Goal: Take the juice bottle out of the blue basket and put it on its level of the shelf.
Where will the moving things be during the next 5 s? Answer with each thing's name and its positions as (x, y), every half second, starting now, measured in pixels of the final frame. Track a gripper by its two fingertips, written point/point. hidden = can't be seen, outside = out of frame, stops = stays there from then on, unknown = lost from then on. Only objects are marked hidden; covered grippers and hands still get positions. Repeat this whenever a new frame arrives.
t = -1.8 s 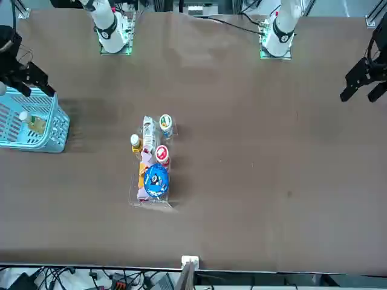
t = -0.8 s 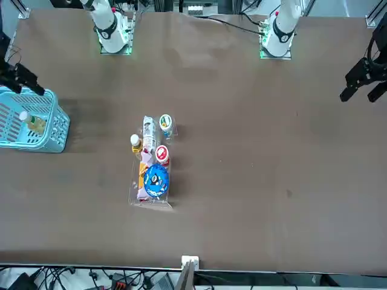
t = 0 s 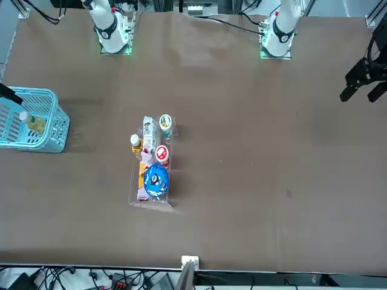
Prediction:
left gripper: (21, 102)/(1, 98) (22, 107)/(3, 103) (23, 113)/(5, 108) (28, 118)/(11, 114) (33, 122)/(15, 117) (35, 123)/(18, 117) (36, 123)/(18, 118) (37, 123)/(20, 118) (39, 123)/(21, 118) (39, 122)/(22, 117) (39, 120)/(22, 115)

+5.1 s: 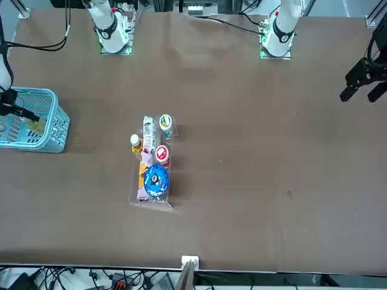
yellow juice bottle with white cap: (34, 123) (34, 123) (34, 123) (34, 123) (33, 123) (31, 124) (19, 111) (26, 112) (41, 119) (56, 126) (79, 140)
left gripper: (39, 120)/(22, 115) (38, 120)/(22, 116) (38, 120)/(25, 116) (38, 120)/(27, 117) (38, 121)/(27, 118) (34, 119)/(24, 117) (19, 105)/(11, 106) (26, 104)/(17, 107) (41, 109)/(31, 113) (57, 115)/(45, 119) (81, 129)/(70, 136)

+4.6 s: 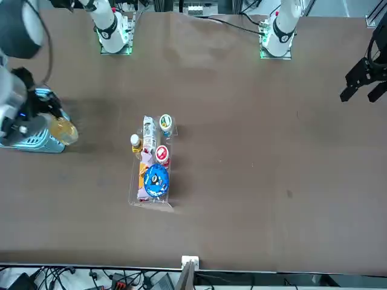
yellow juice bottle with white cap: (59, 128) (86, 143) (113, 159) (126, 169) (132, 173) stops
left gripper: (60, 116)/(48, 120) (87, 134)/(77, 141) (114, 151)/(106, 161) (129, 162)/(122, 173) (134, 167)/(127, 178) (136, 168)/(130, 179) (137, 167)/(131, 177) (137, 167)/(131, 177) (136, 167)/(130, 178) (136, 167)/(129, 178) (136, 166)/(128, 181)

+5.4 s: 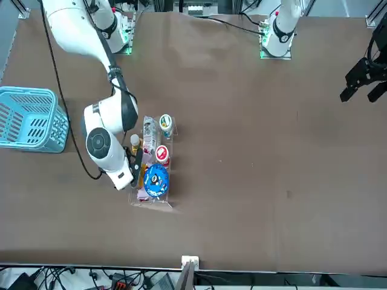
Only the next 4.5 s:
left gripper: (137, 164)/(127, 184) (137, 162)/(123, 190) (129, 163)/(117, 191) (94, 158)/(80, 185) (63, 140)/(43, 159) (56, 122)/(32, 134) (54, 107)/(30, 114) (51, 91)/(28, 94) (49, 86)/(25, 87) (43, 86)/(19, 85)

